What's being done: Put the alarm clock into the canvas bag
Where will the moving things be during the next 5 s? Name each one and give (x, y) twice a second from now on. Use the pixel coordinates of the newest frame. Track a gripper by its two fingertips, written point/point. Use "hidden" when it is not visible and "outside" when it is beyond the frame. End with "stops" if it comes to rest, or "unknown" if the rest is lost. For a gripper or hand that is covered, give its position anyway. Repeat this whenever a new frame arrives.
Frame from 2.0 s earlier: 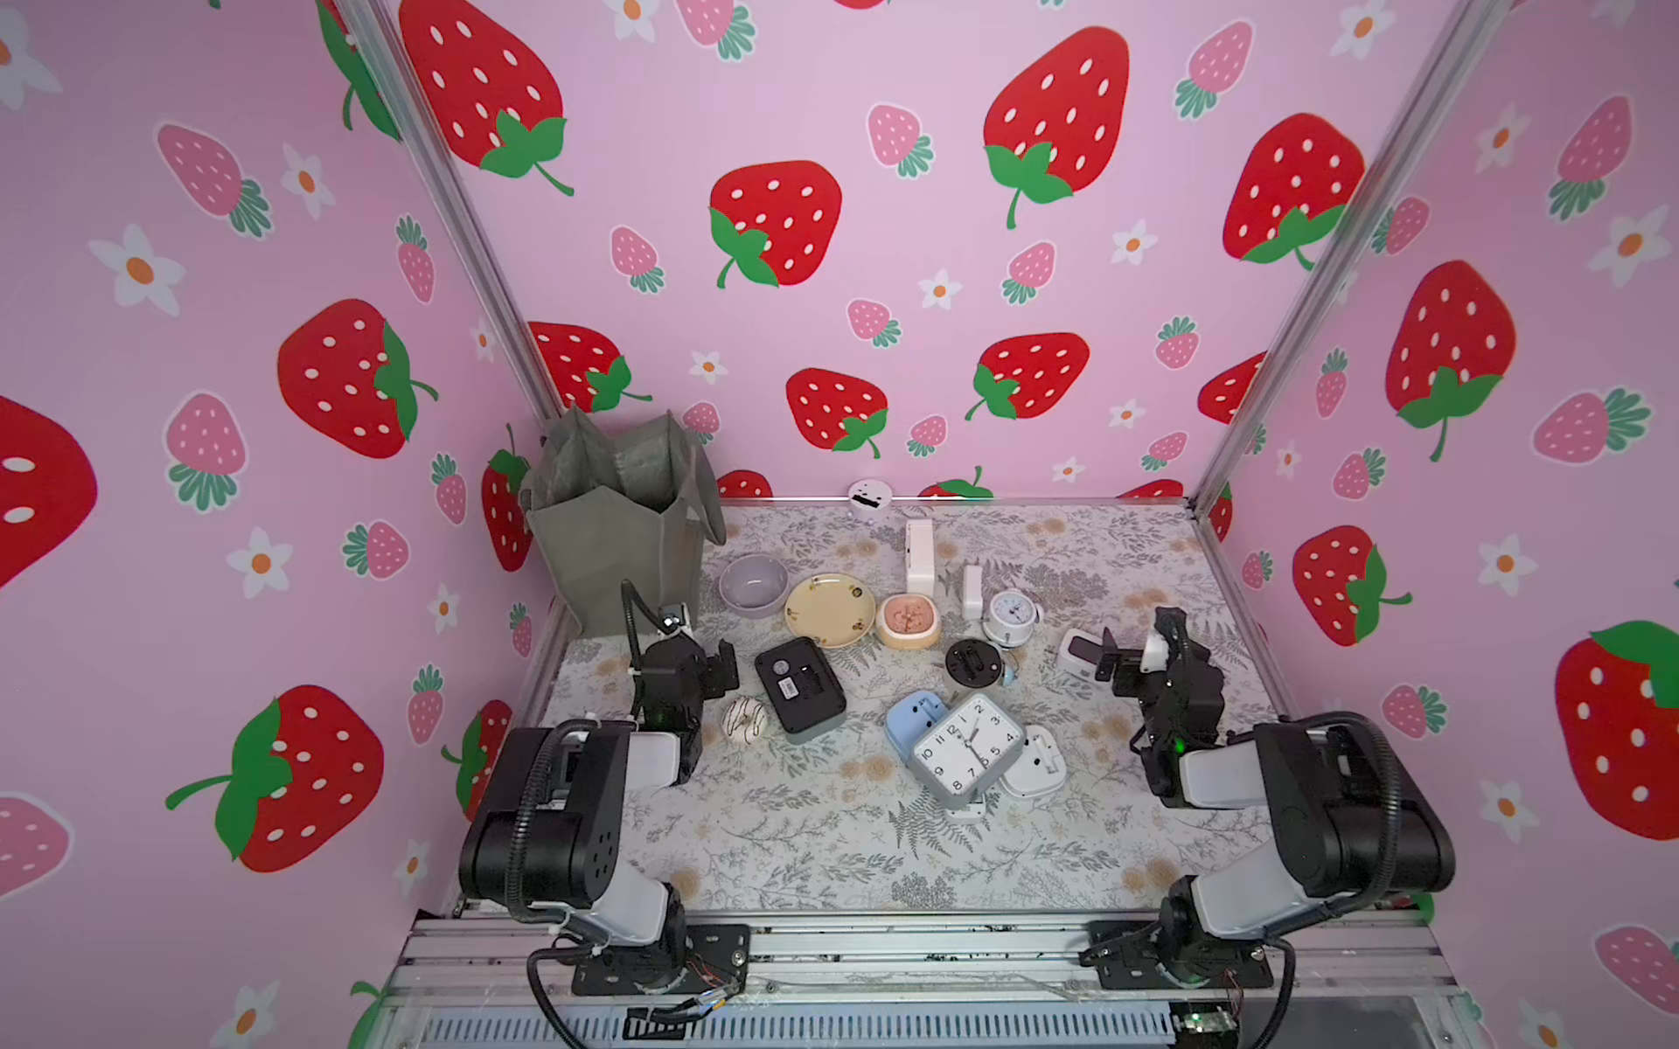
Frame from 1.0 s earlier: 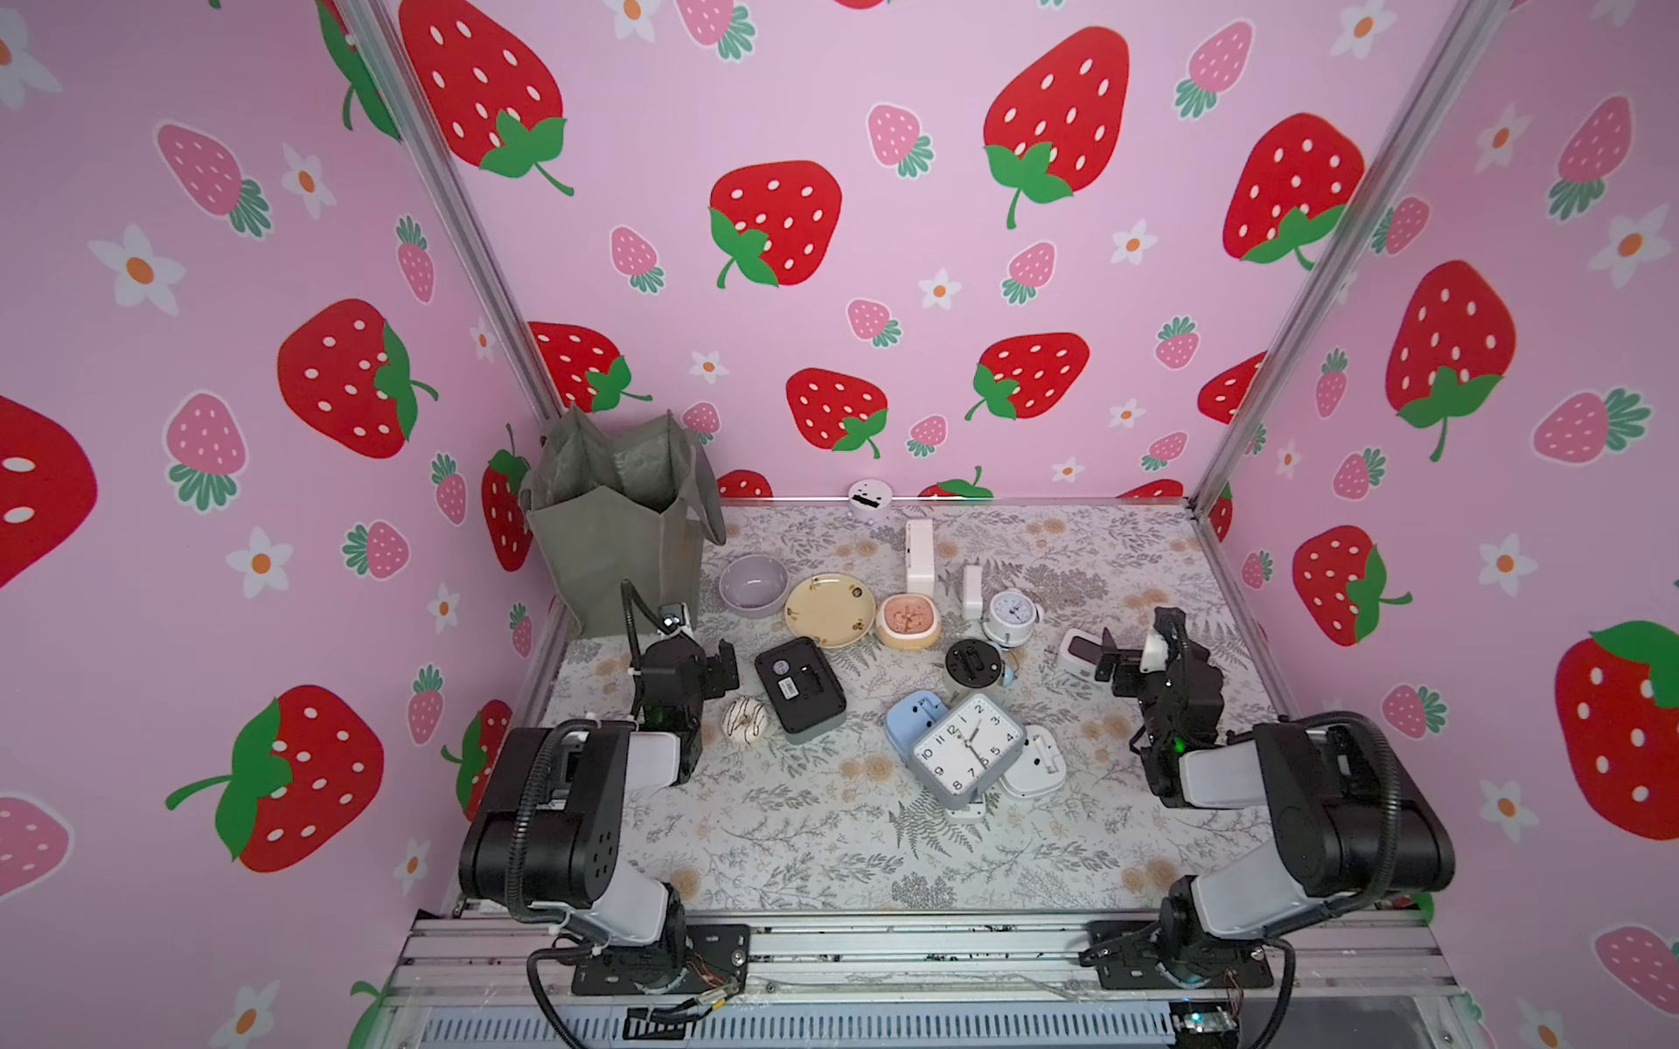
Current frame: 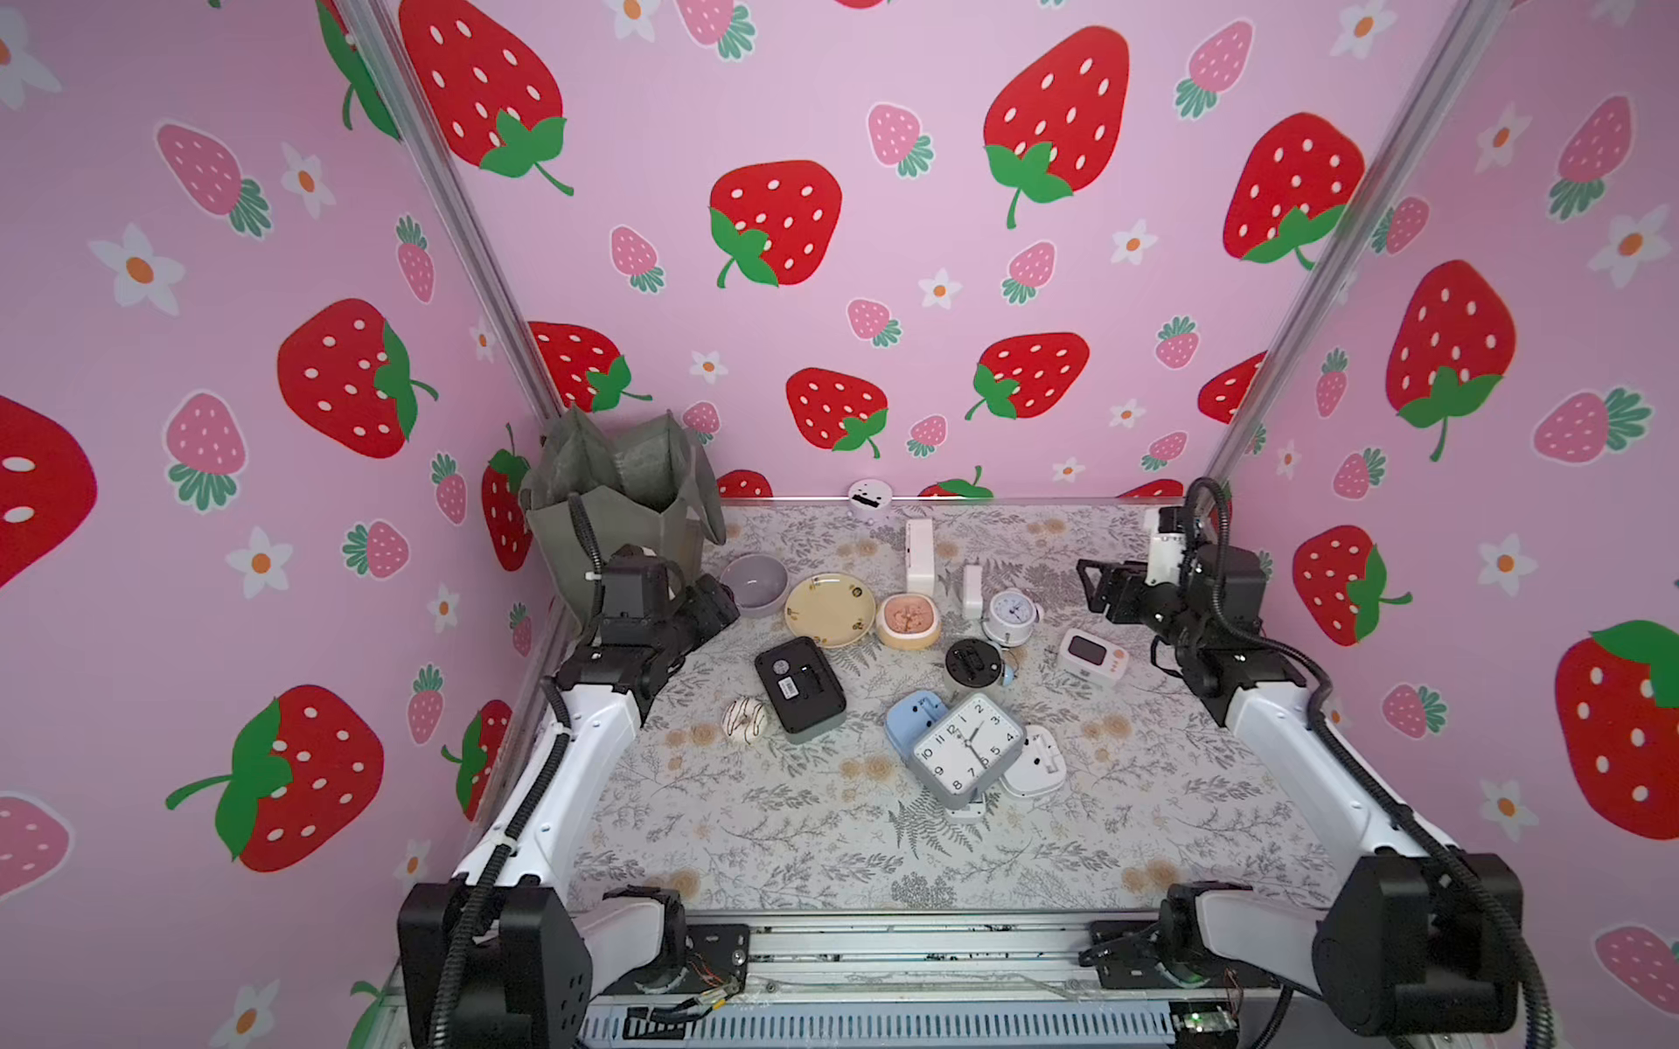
grey-green square alarm clock: (800, 687) (800, 687) (800, 687) (800, 687) (800, 687) (800, 687) (800, 684) (814, 670) (820, 631) (825, 620) (828, 606)
robot's left gripper: (688, 621)/(730, 589) (735, 650)/(775, 619) (731, 696)/(766, 665) (728, 705)/(759, 671) (727, 708)/(758, 674) (726, 711)/(758, 677) (726, 711)/(758, 676) (752, 688)/(778, 647) (786, 643)/(807, 603) (803, 629)/(820, 605) (810, 615)/(828, 601)
robot's right gripper: (1078, 565)/(1121, 566) (993, 571)/(1029, 574) (884, 628)/(910, 624) (836, 671)/(863, 667) (829, 679)/(849, 675) (821, 676)/(834, 674) (821, 672)/(826, 671) (843, 653)/(848, 654) (846, 625)/(850, 626) (848, 617)/(851, 618) (860, 595)/(882, 607)

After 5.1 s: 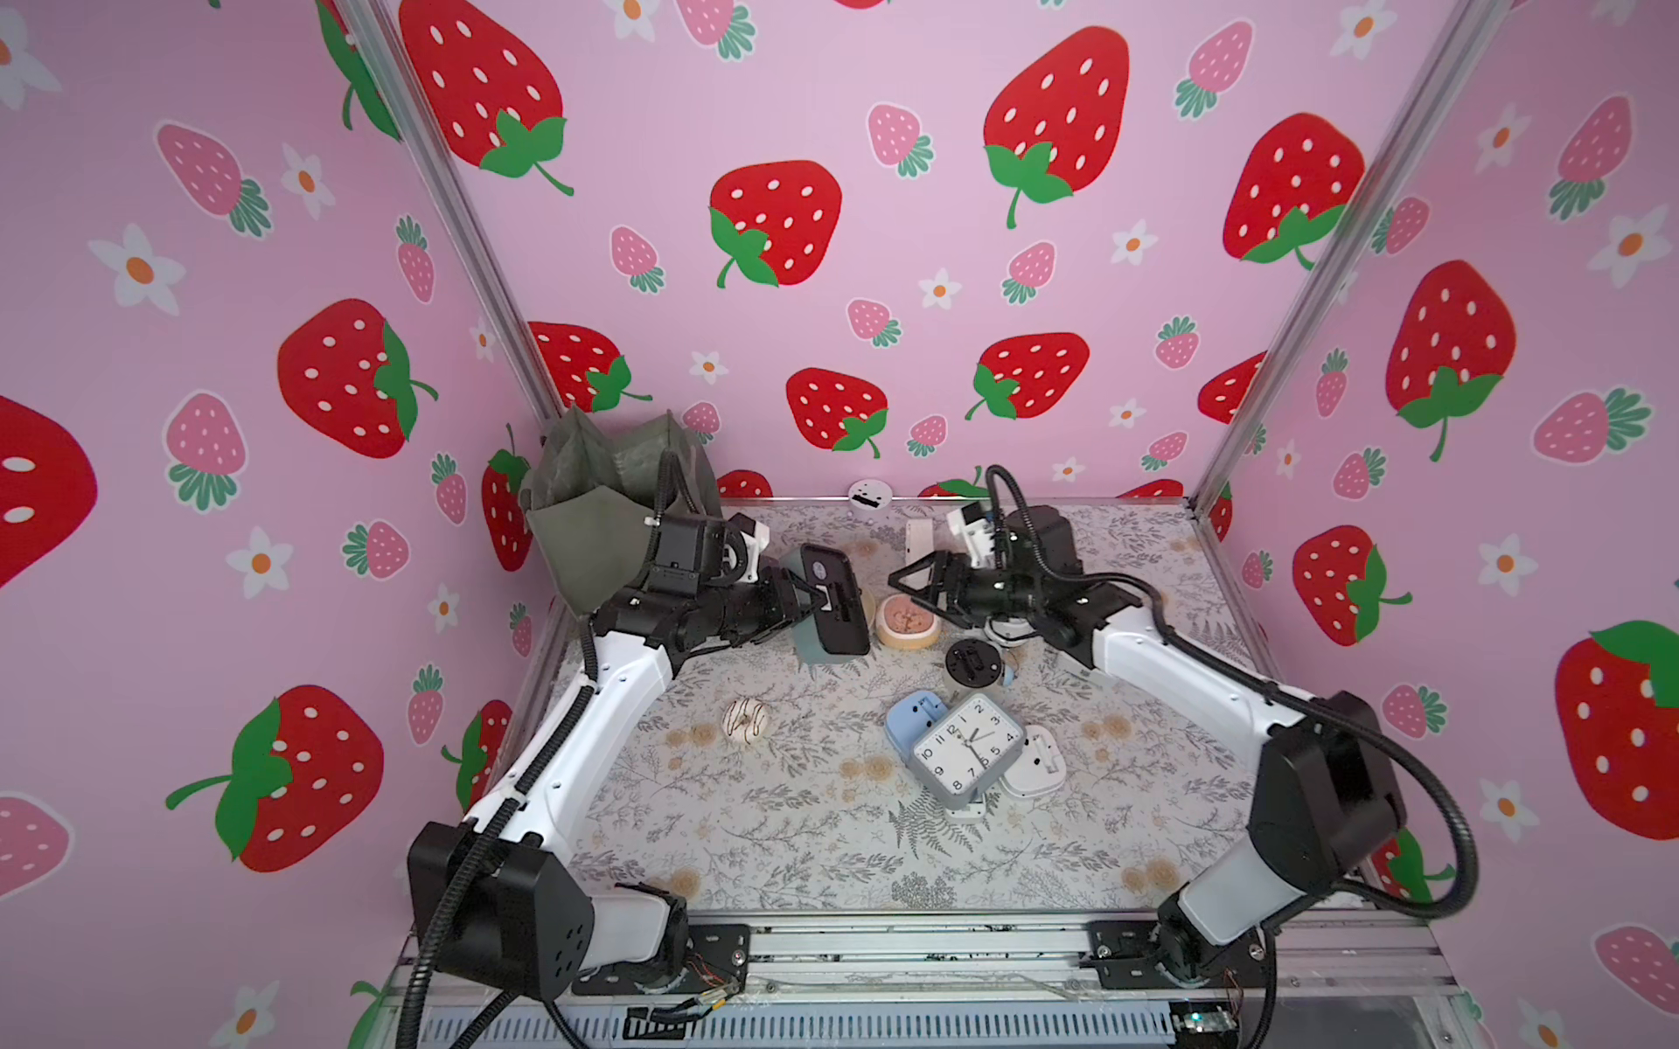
grey-green square alarm clock: (829, 603) (835, 586) (874, 583) (899, 588) (910, 556) (921, 471) (928, 454) (927, 462) (928, 474) (944, 472) (945, 467)
robot's left gripper: (806, 608)/(826, 598) (813, 574)/(834, 595) (848, 576)/(857, 609) (871, 574)/(872, 608) (818, 526)/(849, 597) (621, 586)/(676, 543) (570, 582)/(577, 510) (564, 557)/(564, 489) (611, 535)/(617, 478) (622, 523)/(631, 483) (624, 516)/(627, 509)
robot's right gripper: (891, 578)/(912, 596) (949, 532)/(952, 576) (928, 542)/(932, 598) (919, 564)/(924, 608) (932, 551)/(935, 583) (950, 464)/(960, 483) (954, 461)/(968, 474) (953, 465)/(967, 476) (951, 475)/(965, 486) (968, 476)/(981, 487) (969, 475)/(982, 486)

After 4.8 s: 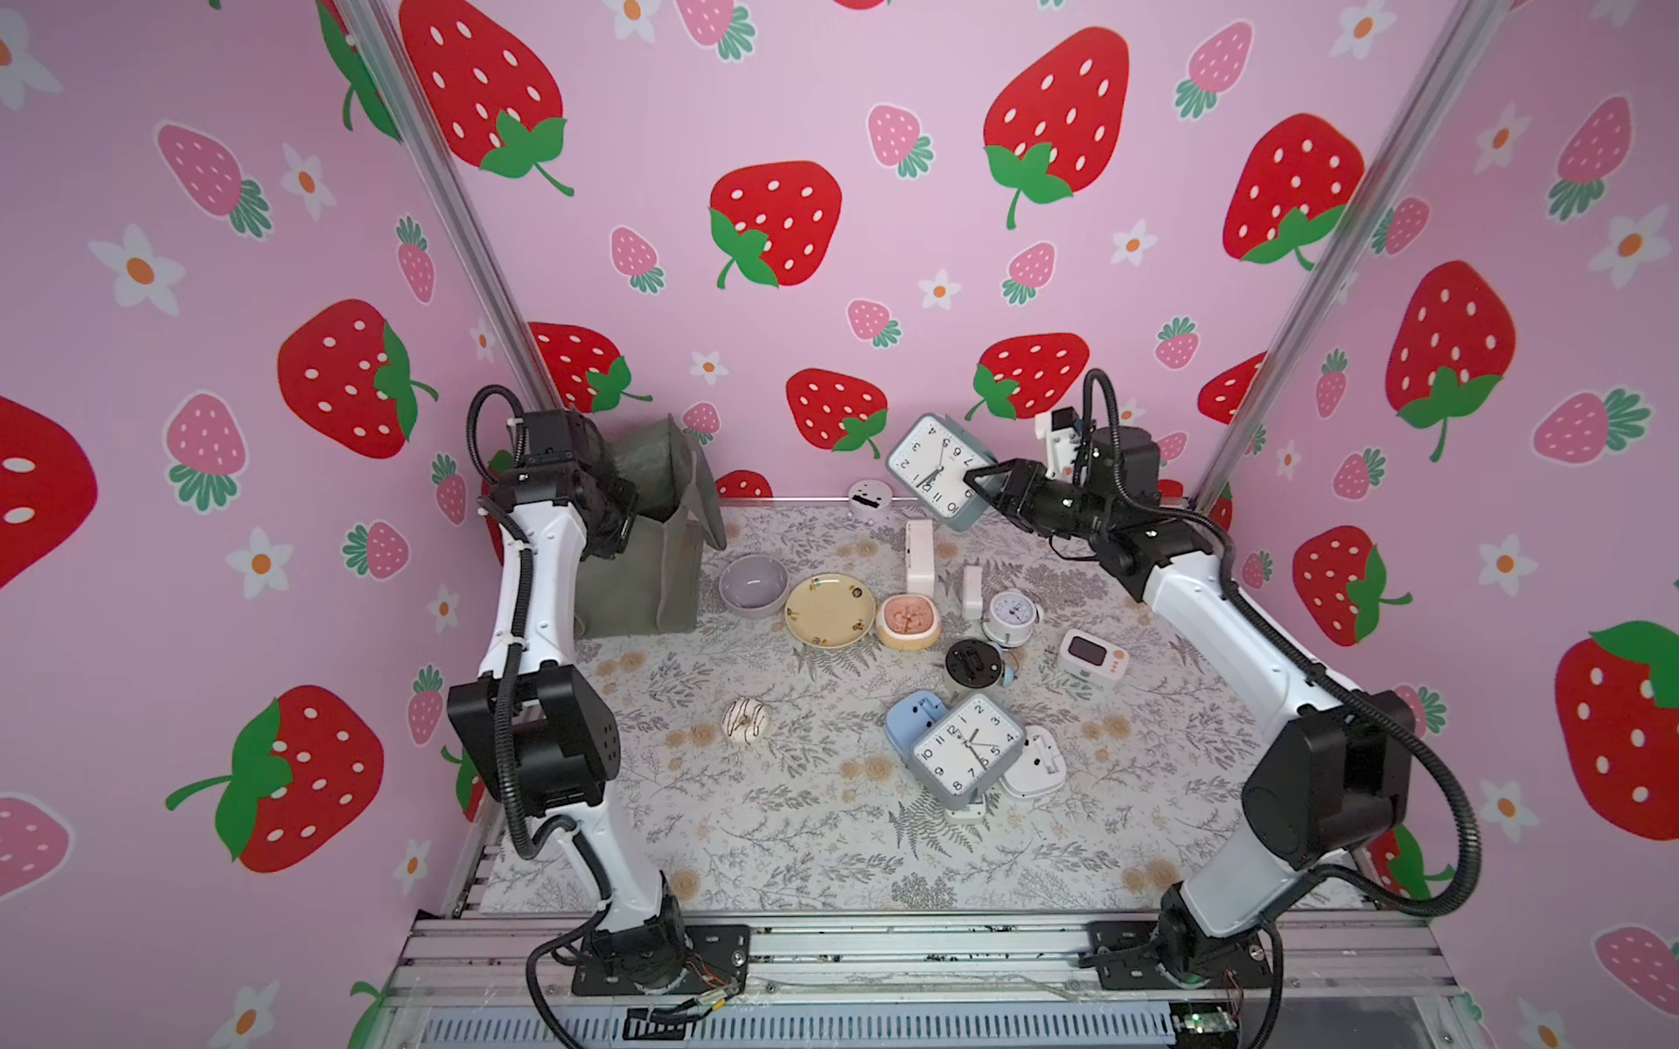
olive green canvas bag: (624, 524) (620, 533) (634, 577) (645, 619) stops
grey-green square alarm clock: (944, 472) (947, 459) (888, 444) (735, 467) (645, 538) (667, 514) (688, 467) (676, 465) (673, 469) (657, 466) (625, 507)
robot's left gripper: (624, 525)/(631, 501) (614, 523)/(615, 522) (622, 561)/(622, 560) (639, 616)/(640, 615) (640, 647)/(652, 620) (607, 635)/(630, 579) (626, 549)/(626, 493) (643, 517)/(640, 465) (651, 494)/(649, 466) (639, 491)/(642, 465) (580, 518)/(609, 498)
robot's right gripper: (968, 475)/(981, 487) (972, 464)/(985, 475) (937, 444)/(951, 449) (769, 477)/(786, 469) (675, 541)/(696, 531) (690, 524)/(711, 518) (731, 459)/(743, 470) (718, 461)/(723, 480) (719, 470)/(722, 493) (762, 454)/(773, 504) (991, 449)/(1033, 483)

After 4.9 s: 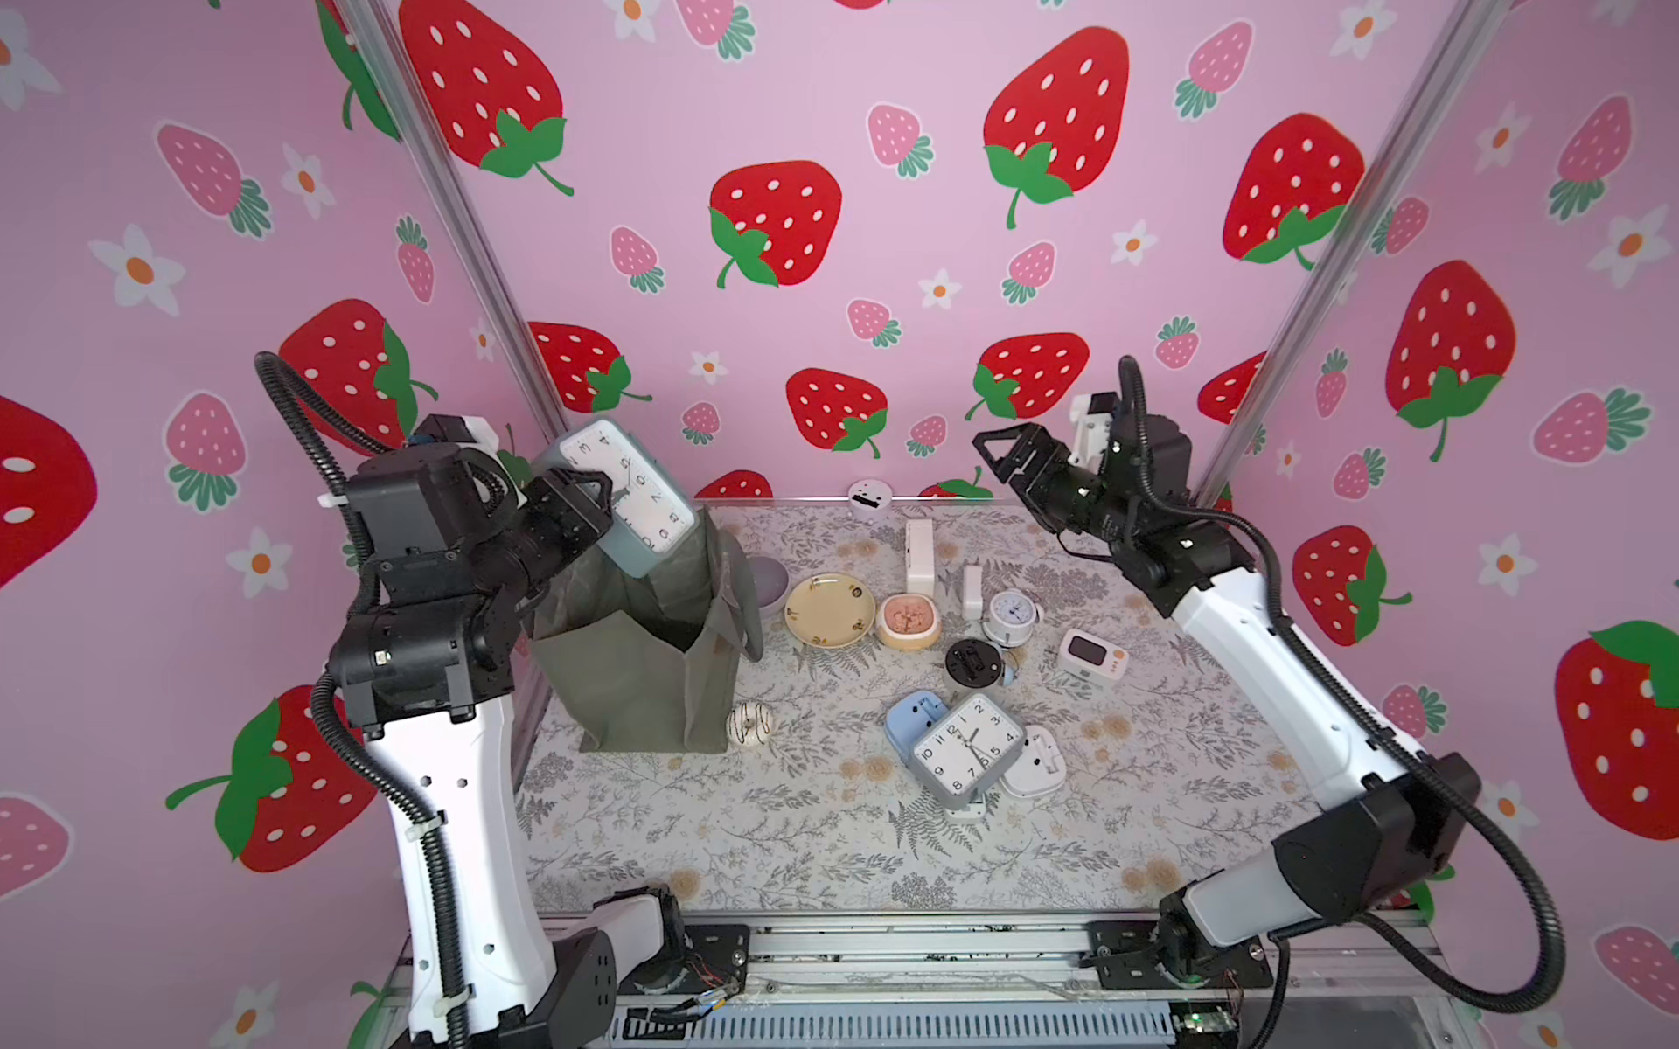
grey-green square alarm clock: (624, 496) (628, 554) hidden hidden hidden hidden hidden hidden hidden hidden hidden
robot's left gripper: (581, 498)/(607, 476) (594, 560)/(621, 539) (593, 588)/(616, 563) (611, 611)/(633, 589) (626, 626)/(646, 605) (624, 634)/(663, 593) (611, 612)/(652, 564) (644, 592)/(679, 551) (679, 575)/(713, 541) (810, 521)/(840, 500) (885, 498)/(894, 485)
robot's right gripper: (973, 441)/(1008, 479) (999, 473)/(1047, 501) (1002, 485)/(1056, 507) (1003, 485)/(1058, 507) (1001, 501)/(1056, 520) (997, 506)/(1051, 524) (945, 510)/(988, 513) (875, 493)/(903, 488) (883, 486)/(902, 497) (975, 497)/(998, 514) (1038, 557)/(1063, 574)

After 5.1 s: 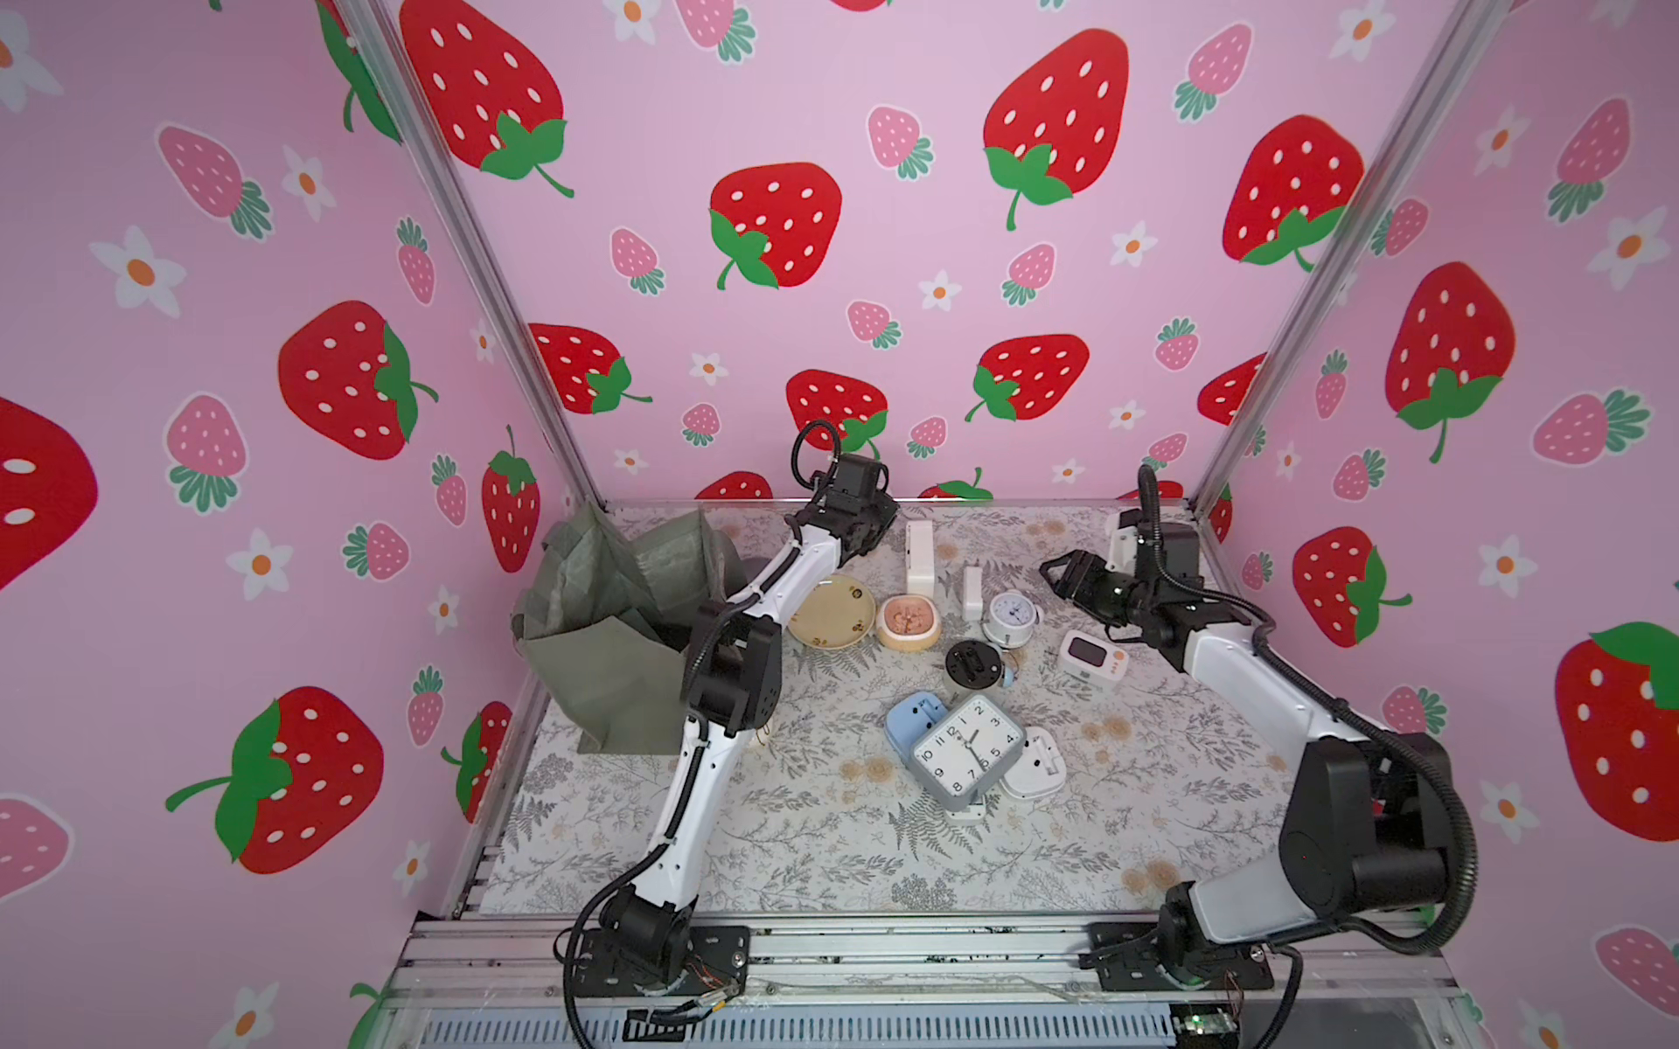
round pink and white alarm clock: hidden hidden (876, 498) (876, 498) (874, 506) (853, 532) (853, 544) stops
robot's left gripper: (887, 504)/(891, 496) (873, 492)/(873, 492) (872, 475)/(872, 475) (868, 484)/(868, 483) (867, 495)/(867, 495) (854, 524)/(854, 524) (843, 548)/(844, 548) (826, 514)/(836, 489) (834, 556)/(846, 529) (841, 550)/(847, 536) (841, 554)/(846, 543)
robot's right gripper: (1043, 567)/(1068, 583) (1049, 612)/(1075, 629) (1045, 629)/(1072, 646) (1047, 635)/(1074, 651) (1051, 620)/(1078, 636) (1057, 610)/(1084, 627) (1062, 601)/(1089, 617) stops

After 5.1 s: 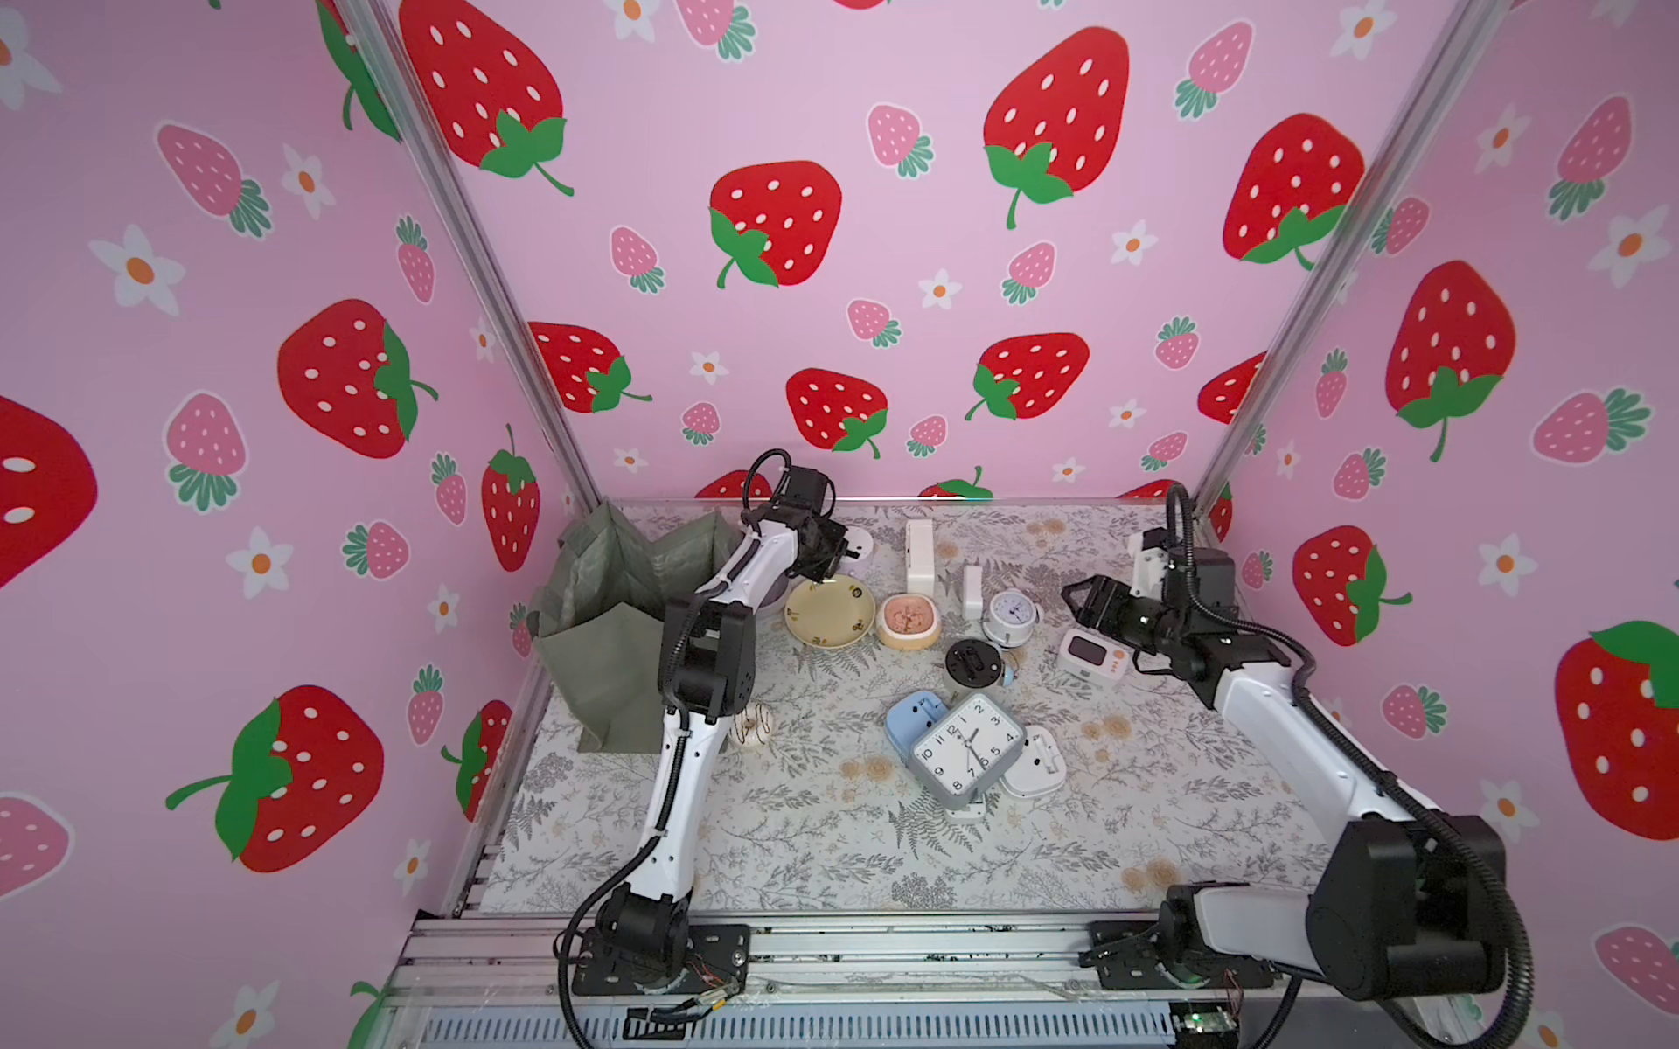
round pink and white alarm clock: (853, 548) (860, 528) (878, 482) (881, 477) (901, 502) (906, 506) (905, 510) (894, 532) (883, 553) (820, 545) (729, 519)
robot's left gripper: (843, 554)/(847, 543) (848, 551)/(852, 544) (859, 466)/(863, 459) (846, 482)/(854, 480) (861, 498)/(870, 500) (867, 499)/(876, 502) (823, 503)/(873, 507) (821, 535)/(846, 479) (851, 588)/(866, 523) (861, 561)/(867, 530) (693, 519)/(704, 496)
robot's right gripper: (1065, 591)/(1095, 605) (1071, 577)/(1102, 591) (1064, 557)/(1102, 568) (1035, 560)/(1068, 528) (909, 545)/(939, 506) (914, 520)/(929, 502) (920, 517)/(935, 500) (917, 583)/(930, 553) (899, 587)/(907, 561) (888, 588)/(899, 556) (914, 608)/(969, 536)

